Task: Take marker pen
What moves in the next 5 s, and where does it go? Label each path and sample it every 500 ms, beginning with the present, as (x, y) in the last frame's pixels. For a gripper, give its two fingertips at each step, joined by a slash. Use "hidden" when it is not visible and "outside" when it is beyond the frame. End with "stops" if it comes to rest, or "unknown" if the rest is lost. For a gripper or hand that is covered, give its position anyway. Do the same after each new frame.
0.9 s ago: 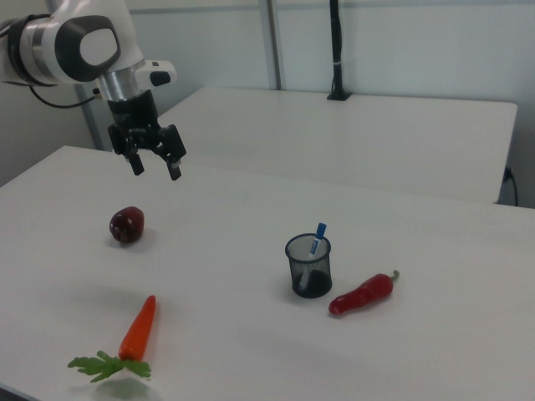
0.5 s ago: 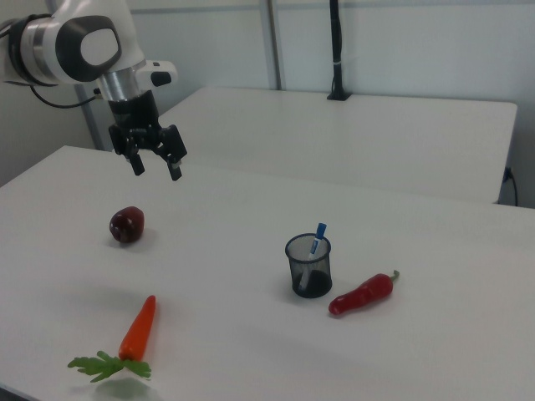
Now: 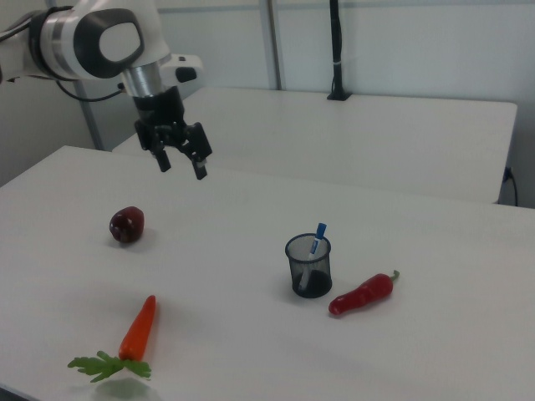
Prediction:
blue and white marker pen: (313, 256) (313, 256) (313, 256) (313, 256) (313, 256) (313, 248) (314, 231) (315, 215) (295, 190) (257, 193) (207, 214)
gripper: (202, 177)/(169, 171) (262, 184)/(230, 173) (335, 212)/(304, 199) (348, 228)/(318, 215) (341, 233)/(317, 223) (332, 233)/(323, 229) (331, 229)/(326, 227) (332, 189)/(326, 187) (321, 154)/(315, 152) (266, 161)/(260, 159) (218, 186)/(213, 185)

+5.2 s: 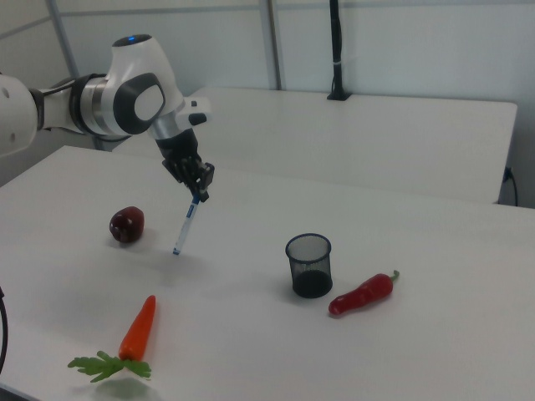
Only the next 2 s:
blue and white marker pen: (186, 223) (180, 247) (177, 263) (181, 267) (185, 270)
gripper: (207, 199)/(202, 198) (197, 231)/(192, 229) (197, 240)/(191, 238) (206, 236)/(182, 230) (192, 189)/(160, 185)

